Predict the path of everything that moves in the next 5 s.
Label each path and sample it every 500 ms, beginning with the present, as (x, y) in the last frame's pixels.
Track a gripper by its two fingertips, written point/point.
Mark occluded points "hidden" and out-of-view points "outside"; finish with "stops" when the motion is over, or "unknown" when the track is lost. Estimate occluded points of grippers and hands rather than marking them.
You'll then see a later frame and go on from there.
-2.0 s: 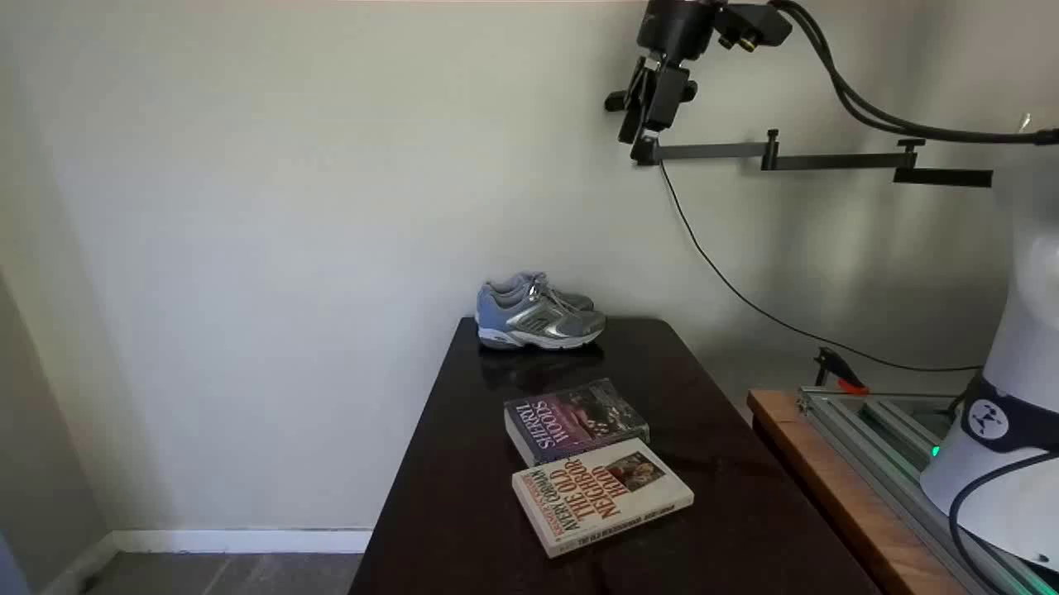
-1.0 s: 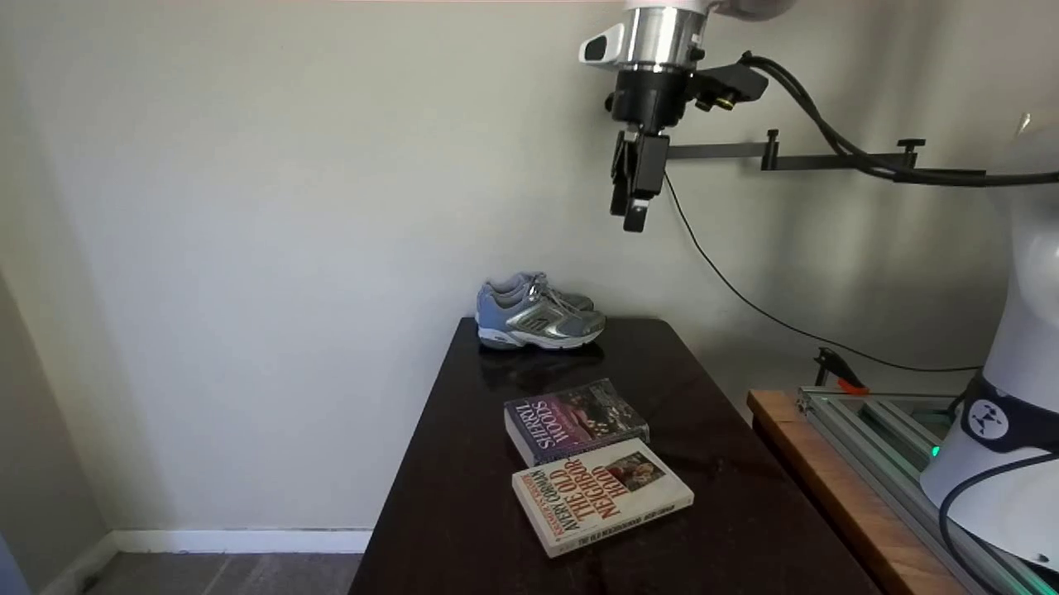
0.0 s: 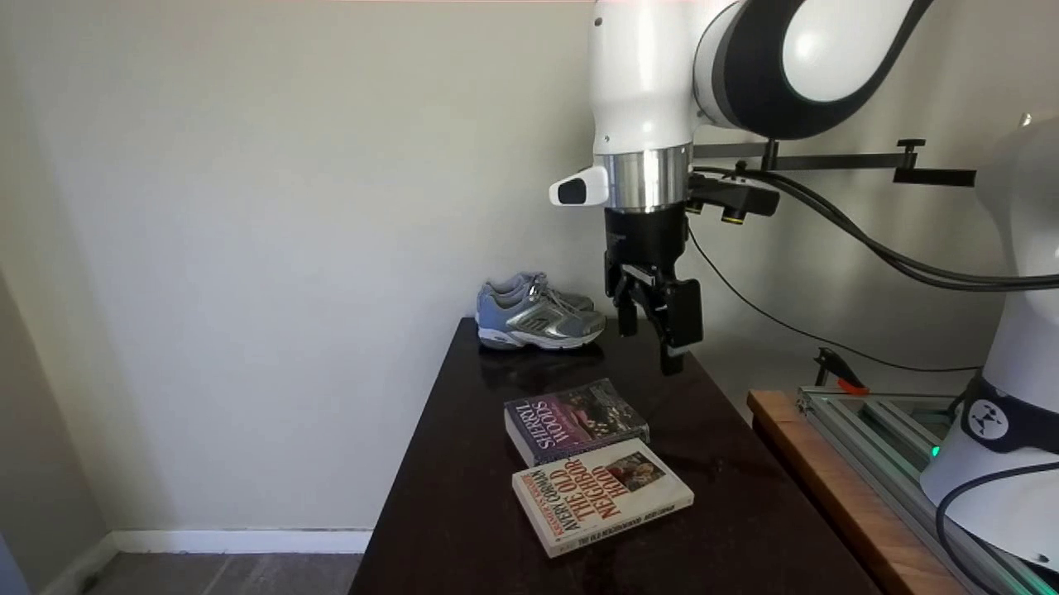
white book with red lettering: (599, 493) (599, 493) (599, 493) (599, 493) (599, 493) (599, 492) (597, 490) (591, 483) (586, 474) stops
gripper: (628, 335)/(667, 370) (629, 345)/(669, 382) (632, 409)/(661, 453) (607, 455)/(639, 512) (592, 457)/(624, 523) (585, 456)/(615, 525) (587, 475)/(611, 533) (585, 488)/(599, 522) (579, 480)/(588, 506) (577, 463)/(595, 513) (577, 474)/(586, 501)

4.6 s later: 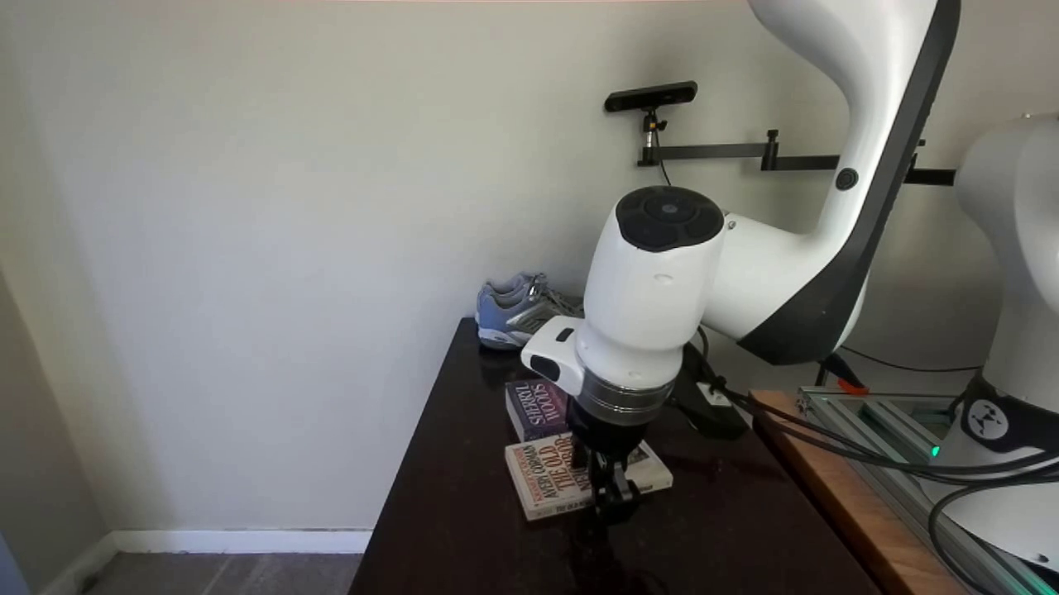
white book with red lettering: (586, 469) (584, 467) (583, 464) (582, 462) (581, 461) (581, 459) (579, 456) (579, 453) (577, 450) (588, 456) (593, 462)
gripper: (577, 467)/(592, 510) (577, 474)/(585, 500) (577, 474)/(584, 499) (569, 456)/(580, 507) (544, 443)/(549, 510) (525, 446)/(521, 506) (515, 457)/(509, 500) (500, 464)/(497, 483) (498, 463)/(495, 479) (510, 450)/(506, 465) (515, 412)/(510, 426)

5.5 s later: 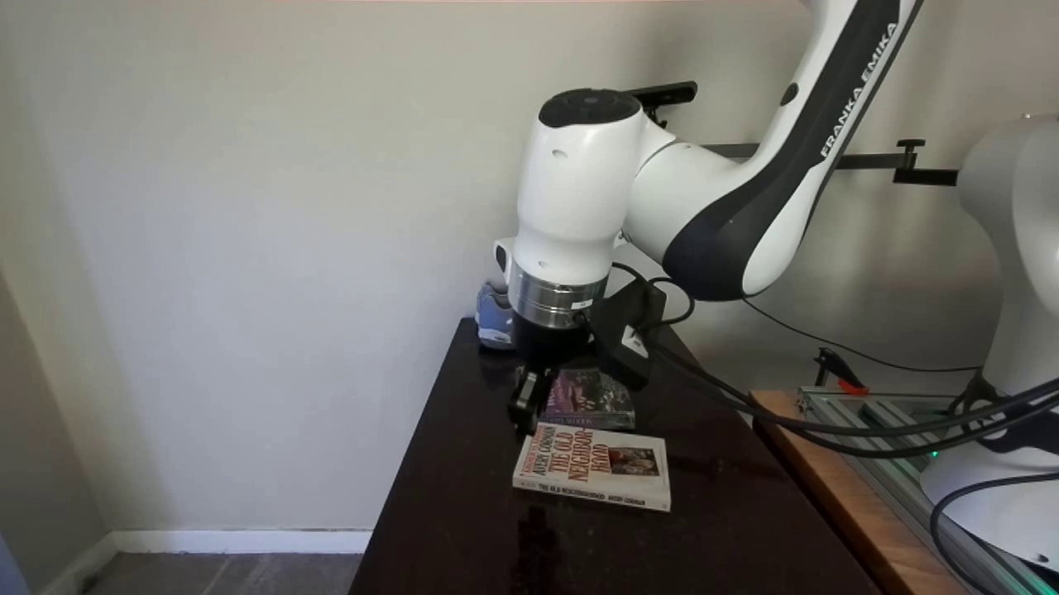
gripper: (535, 407)/(525, 429) (538, 409)/(515, 460) (536, 422)/(511, 478) (532, 435)/(508, 488) (514, 449)/(501, 475) (507, 453)/(500, 467) (525, 440)/(503, 480) (560, 444)/(538, 507) (593, 447)/(588, 519) (606, 455)/(623, 530) (601, 460)/(632, 533)

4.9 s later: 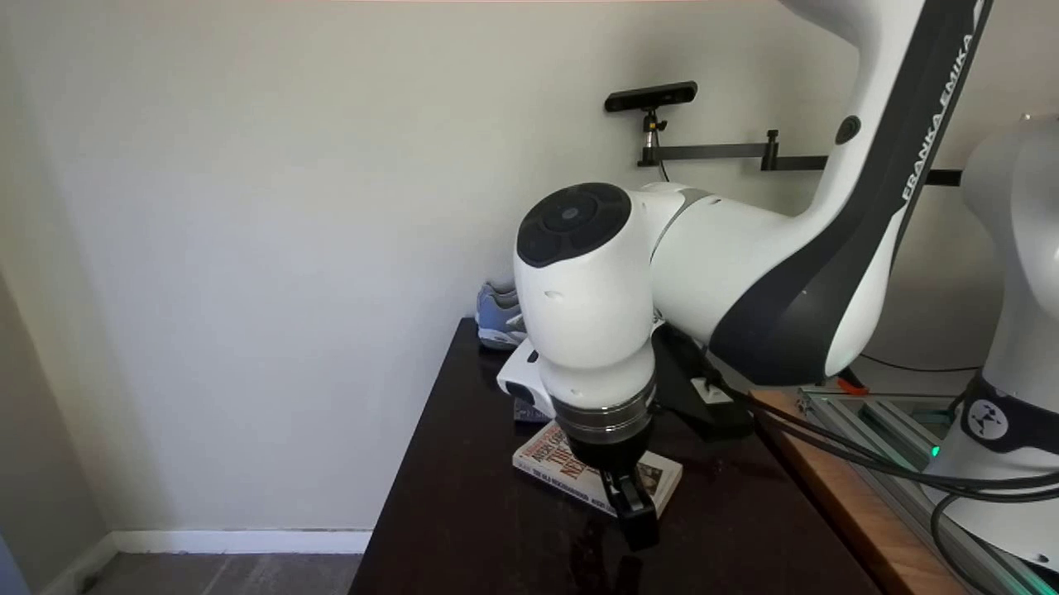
white book with red lettering: (599, 476) (598, 475) (598, 475) (591, 471) (571, 461) (559, 454) (546, 447) stops
gripper: (601, 457)/(629, 530) (604, 460)/(640, 531) (603, 460)/(643, 529) (604, 467)/(641, 530) (608, 480)/(626, 512) (617, 493)/(619, 496) (599, 459)/(614, 492) (585, 404)/(597, 462) (597, 398)/(585, 447) (603, 408)/(568, 447) (619, 416)/(569, 435)

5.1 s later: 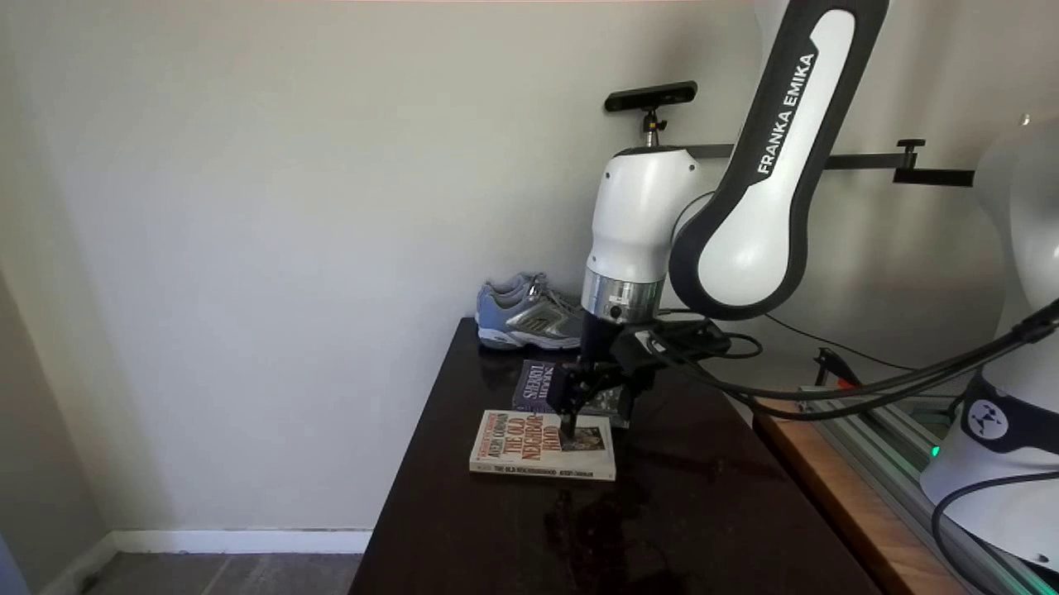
white book with red lettering: (543, 445) (543, 445) (542, 444) (537, 442) (523, 453) (514, 456) (501, 455) (496, 456) (490, 458) stops
gripper: (620, 417)/(568, 432) (611, 424)/(555, 426) (617, 438)/(560, 438) (600, 434)/(560, 433) (577, 429)/(569, 428) (570, 428)/(568, 428) (559, 418)/(557, 418) (540, 392)/(538, 392) (524, 365)/(521, 365) (544, 392)/(528, 390) (572, 396)/(530, 403)

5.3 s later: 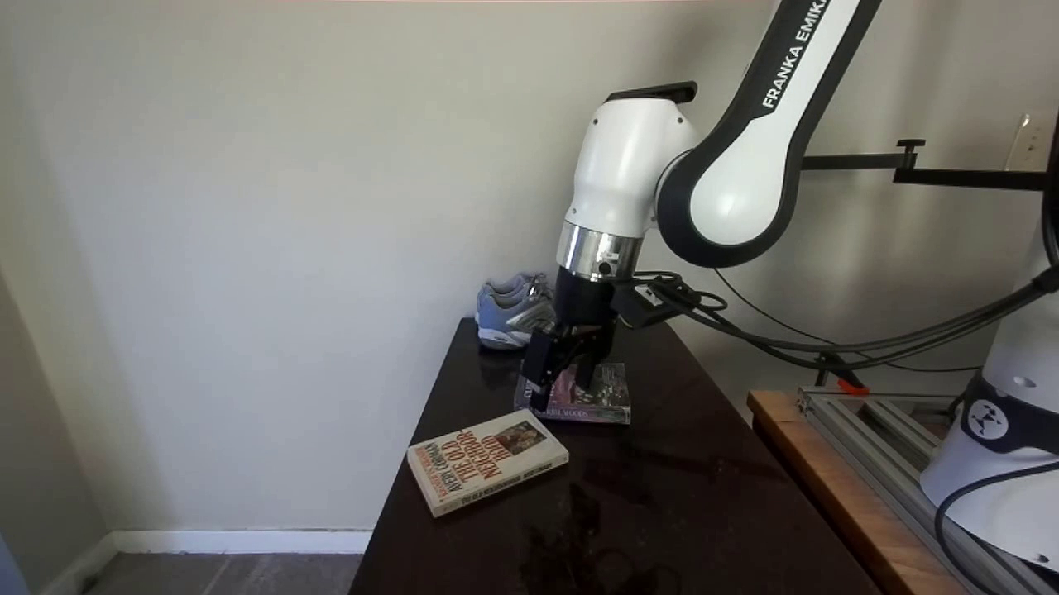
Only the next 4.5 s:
gripper: (579, 387)/(539, 407) (557, 367)/(530, 396) (536, 383)/(514, 420) (508, 396)/(495, 445) (470, 413)/(455, 468) (454, 423)/(424, 474) (461, 434)/(417, 478) (465, 442)/(412, 477) (451, 437)/(393, 465) (451, 443)/(393, 473)

